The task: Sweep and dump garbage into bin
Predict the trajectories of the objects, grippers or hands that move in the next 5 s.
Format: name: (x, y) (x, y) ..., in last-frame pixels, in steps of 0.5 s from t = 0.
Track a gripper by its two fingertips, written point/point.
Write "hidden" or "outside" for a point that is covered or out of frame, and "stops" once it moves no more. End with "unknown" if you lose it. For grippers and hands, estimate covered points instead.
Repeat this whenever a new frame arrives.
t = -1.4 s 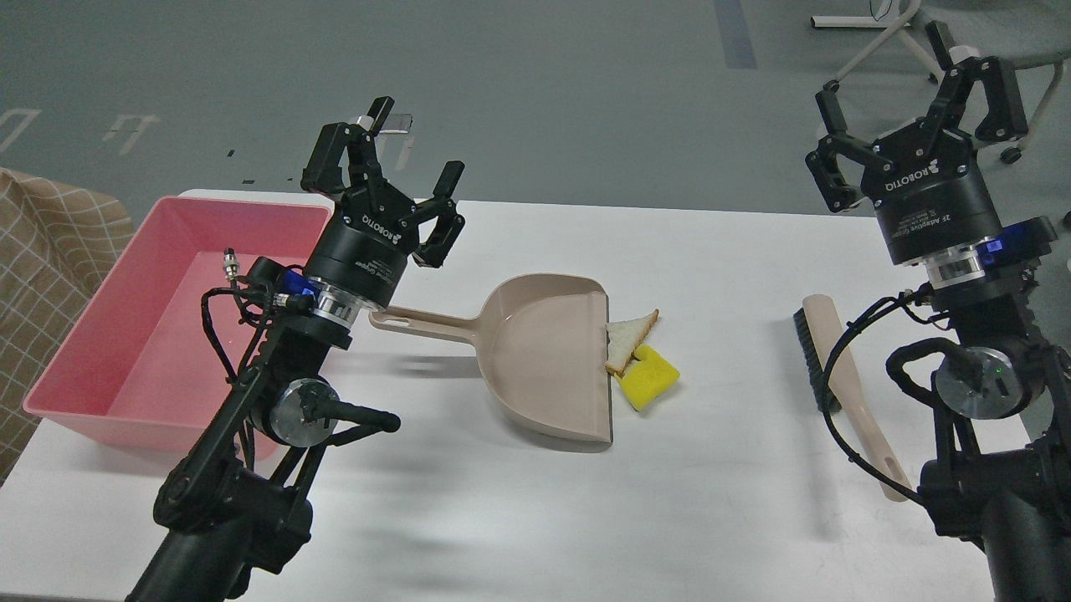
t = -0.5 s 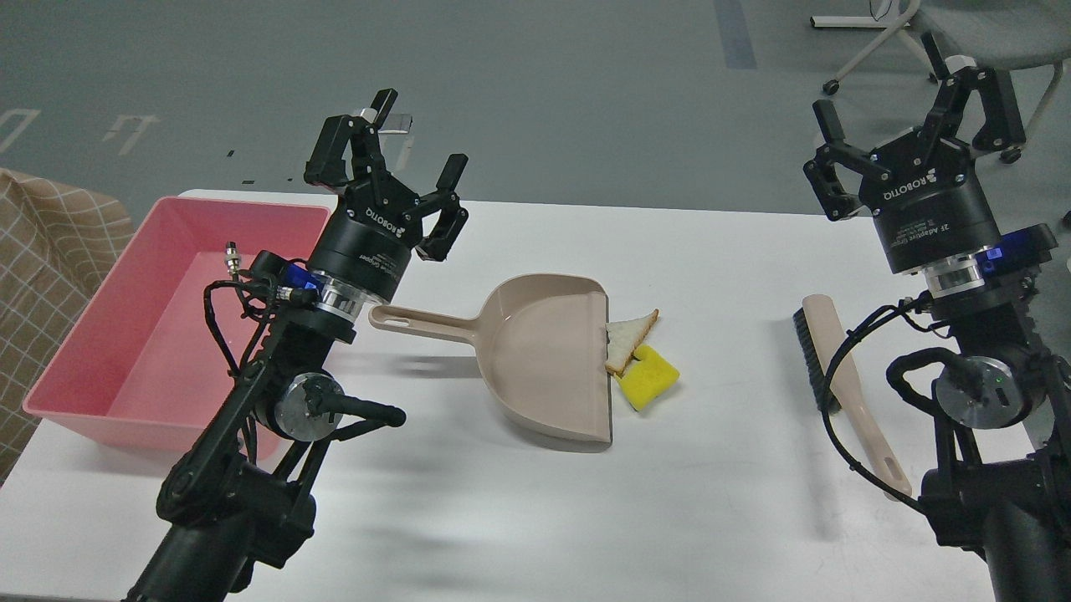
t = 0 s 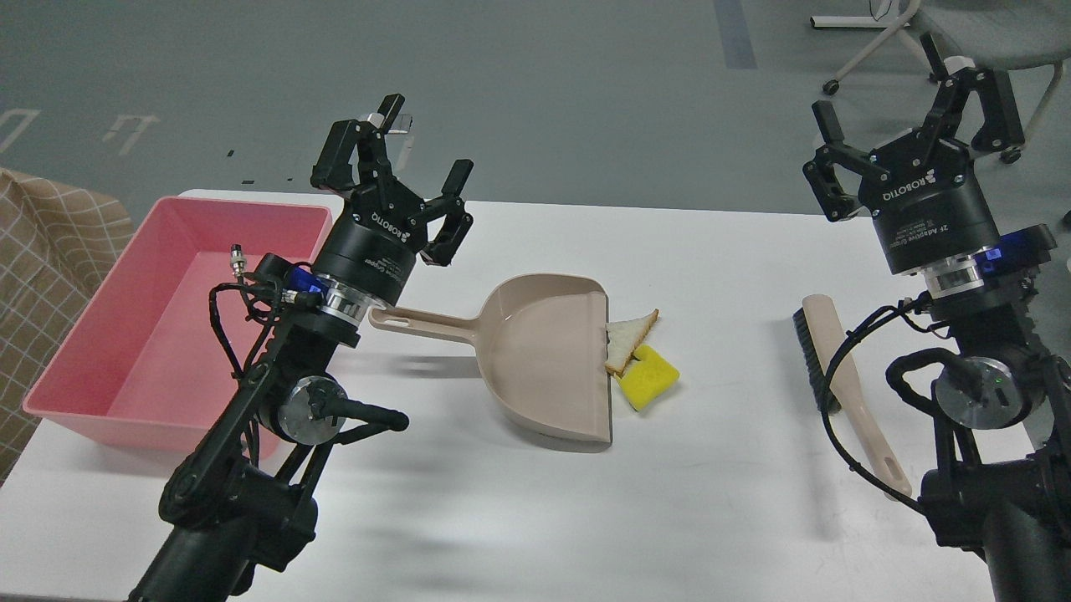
robot's left gripper: (401, 96)/(466, 155) (404, 99)/(468, 159) (413, 100)/(477, 160) (425, 175)/(472, 231) (432, 203)/(461, 255) (443, 257)/(467, 300) (426, 278)/(447, 320) (410, 304)/(422, 345) (408, 326)/(411, 369) (421, 314)/(419, 355) (441, 289)/(433, 329)
robot's right gripper: (933, 36)/(828, 98) (933, 38)/(828, 100) (932, 41)/(828, 103) (925, 55)/(825, 115) (923, 64)/(827, 122) (929, 48)/(830, 107) (943, 44)/(842, 103) (950, 52)/(848, 110) (948, 56)/(847, 113) (941, 71)/(844, 126) (946, 74)/(850, 129)

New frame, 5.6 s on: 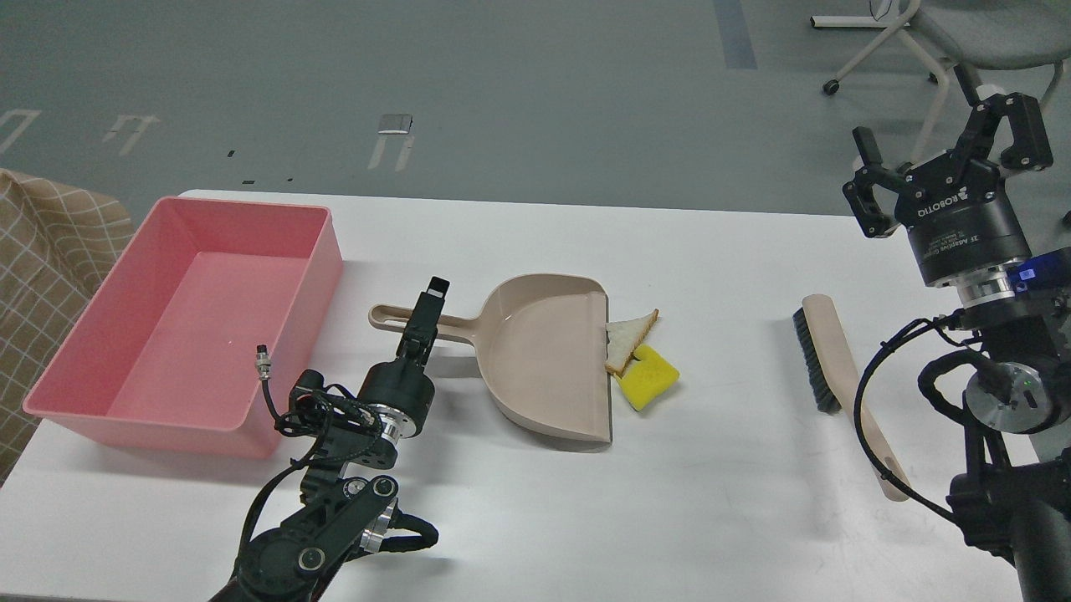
robot's left gripper: (445, 279)/(433, 318) (443, 284)/(436, 304) (441, 295)/(438, 304) (441, 295)/(438, 305) (448, 298)/(445, 306) (448, 298)/(445, 306) (452, 296)/(449, 304) (452, 294)/(449, 302) (453, 291)/(450, 299) stops
robot's right gripper: (967, 66)/(868, 124) (972, 66)/(873, 124) (972, 67)/(875, 125) (961, 87)/(887, 151) outside (1050, 104)/(1045, 152) (893, 299)/(949, 295) (869, 426)/(925, 416) (871, 405)/(927, 395) (833, 398)/(887, 387) (835, 409)/(889, 396)

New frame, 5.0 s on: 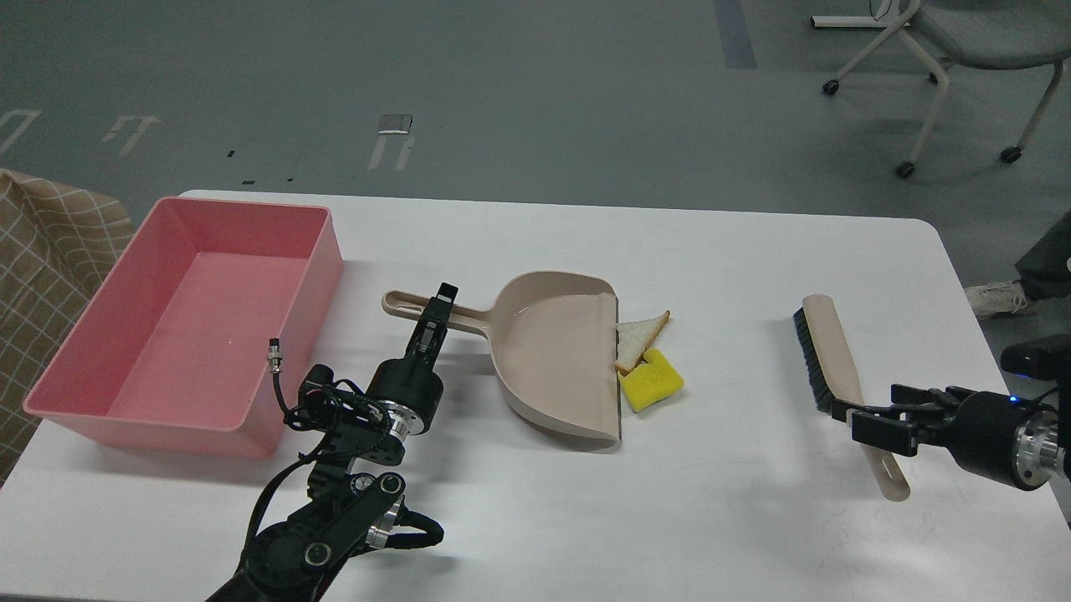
beige hand brush with black bristles: (842, 383) (842, 383) (842, 383) (842, 383) (845, 384) (823, 383) (810, 374) (766, 368) (726, 368) (653, 321) (579, 274)
triangular bread slice: (639, 339) (639, 339) (639, 339) (639, 339) (639, 339) (639, 339) (639, 339) (639, 339) (634, 339) (585, 331) (537, 323)
yellow sponge piece: (651, 380) (651, 380) (651, 380) (651, 380) (651, 380) (651, 380) (651, 380) (651, 380) (645, 379) (595, 374) (545, 370)
robot's right gripper: (834, 409)/(888, 396) (840, 429)/(895, 414) (830, 441)/(885, 425) (834, 437)/(872, 426) (847, 426)/(862, 423) (842, 423)/(846, 422) (822, 413)/(825, 412) (782, 407)/(785, 406) (740, 412)/(744, 412) (659, 393)/(663, 392) (585, 305)/(589, 306)

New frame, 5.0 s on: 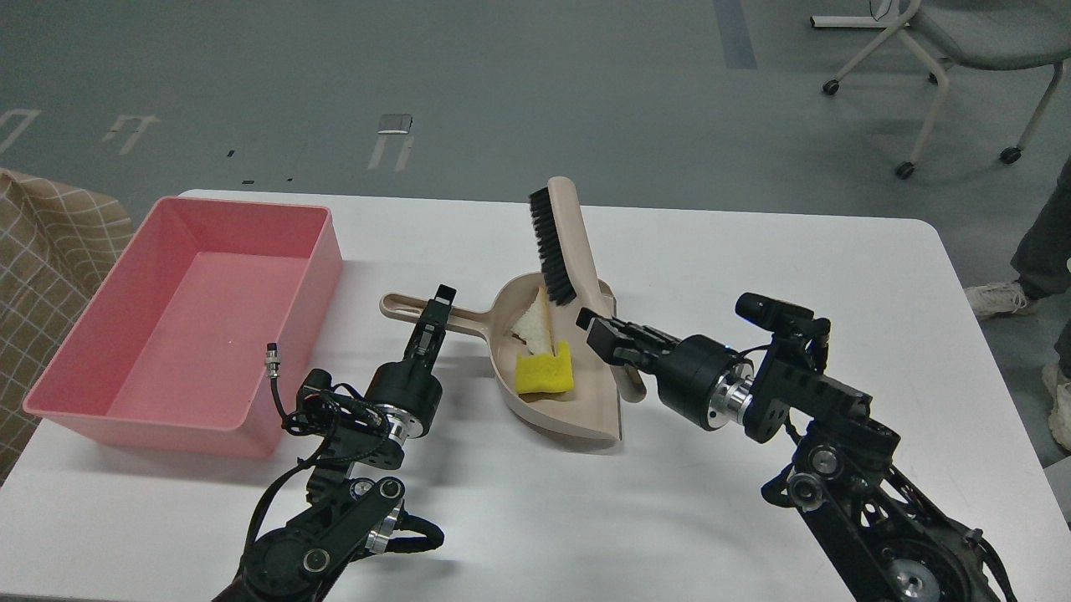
beige dustpan: (542, 350) (536, 341) (527, 306) (475, 256) (408, 200) (333, 153) (229, 165) (170, 194) (120, 214) (83, 217) (75, 172)
beige hand brush with black bristles: (577, 273) (653, 177) (814, 172) (825, 196) (825, 212) (825, 226) (825, 222) (826, 211) (830, 207) (835, 204) (840, 196)
triangular bread slice: (535, 323) (529, 318) (522, 289) (472, 240) (407, 184) (337, 138) (237, 154) (174, 179) (121, 195) (204, 281) (253, 297)
yellow sponge piece: (544, 370) (537, 365) (530, 331) (475, 286) (401, 235) (322, 194) (226, 212) (172, 248) (162, 284) (241, 342) (239, 372)
robot's left gripper: (452, 286)/(449, 296) (440, 285)/(439, 288) (424, 265)/(424, 265) (419, 206)/(419, 206) (319, 134)/(319, 134) (188, 100)/(188, 100) (81, 112)/(81, 112) (11, 133)/(11, 133) outside outside outside
robot's right gripper: (586, 302)/(590, 303) (658, 224)/(662, 227) (816, 222)/(820, 225) (827, 264)/(832, 268) (823, 263)/(827, 266) (822, 266)/(826, 270) (822, 261)/(826, 264) (823, 248)/(827, 252) (827, 248)/(831, 252) (831, 245)/(835, 249) (836, 240)/(840, 244)

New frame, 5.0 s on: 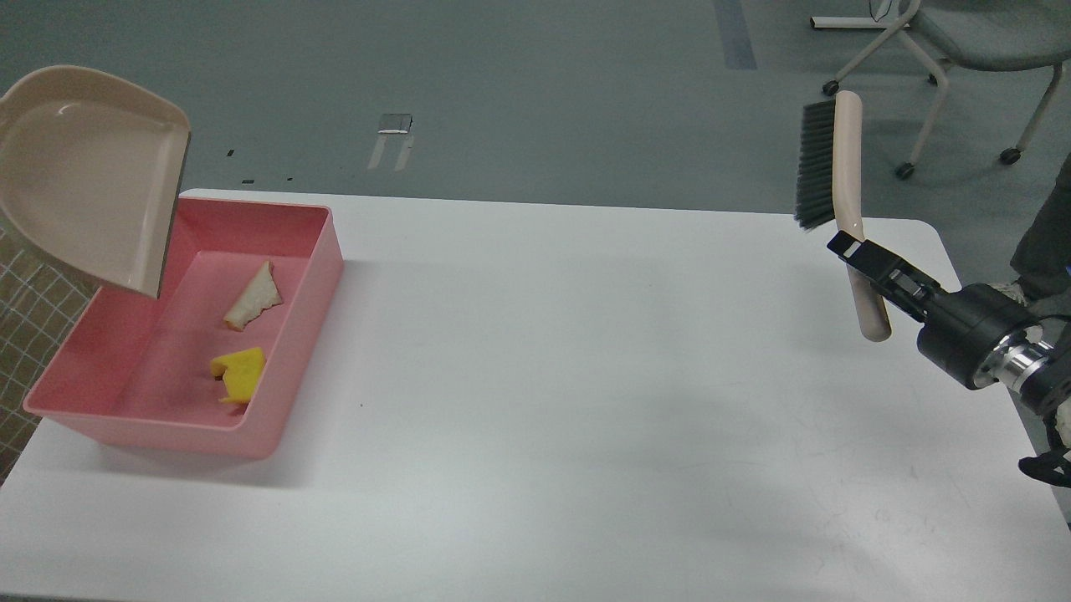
beige dustpan: (75, 171) (249, 196) (490, 229) (578, 272) (596, 285) (596, 308) (598, 327) stops
beige hand brush with black bristles: (840, 196) (852, 199) (872, 220) (877, 275) (879, 336) (877, 358) (854, 389) (836, 402) stops
robot's left gripper: outside (138, 134)/(138, 134) (440, 157)/(440, 157) (509, 204)/(509, 204) (516, 228)/(516, 228) (517, 240)/(517, 240) (526, 247)/(507, 279) (526, 240)/(502, 280) (531, 240)/(507, 279) (495, 248)/(468, 284) (460, 232)/(433, 267)
robot's right gripper: (837, 240)/(840, 244) (850, 244)/(854, 248) (872, 256)/(876, 258) (882, 331)/(887, 333) (876, 385)/(881, 388) (877, 395)/(882, 399) (848, 424)/(859, 431) (837, 418)/(867, 440) (834, 411)/(867, 436) stops

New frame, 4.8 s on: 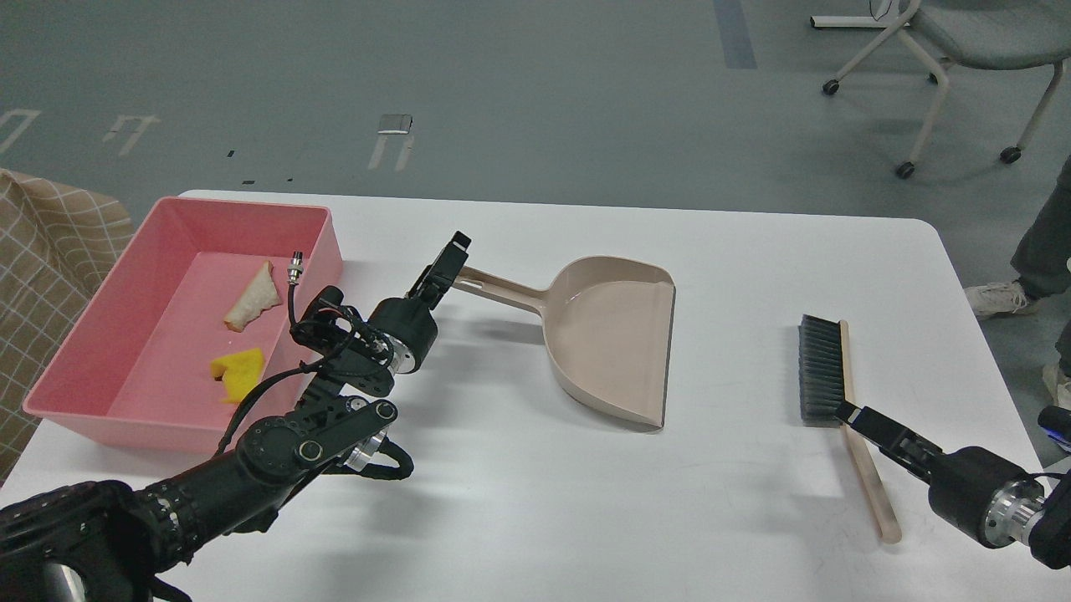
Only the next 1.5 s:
robot's left gripper: (467, 236)/(439, 271) (458, 216)/(430, 251) (458, 187)/(431, 222) (507, 89)/(487, 134)
robot's right gripper: (839, 407)/(872, 433) (838, 403)/(870, 428) (897, 329)/(930, 365) (1030, 103)/(1029, 159)

